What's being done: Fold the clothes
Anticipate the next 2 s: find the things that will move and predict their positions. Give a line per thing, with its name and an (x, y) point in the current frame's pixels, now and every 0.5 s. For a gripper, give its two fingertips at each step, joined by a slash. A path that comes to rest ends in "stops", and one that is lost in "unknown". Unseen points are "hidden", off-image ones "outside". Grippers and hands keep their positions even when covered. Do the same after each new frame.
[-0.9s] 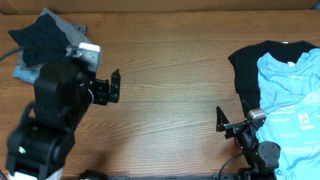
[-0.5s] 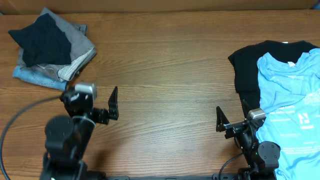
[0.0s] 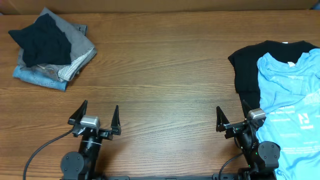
robot's left gripper: (88, 101)/(117, 106) (94, 104)/(120, 109) stops

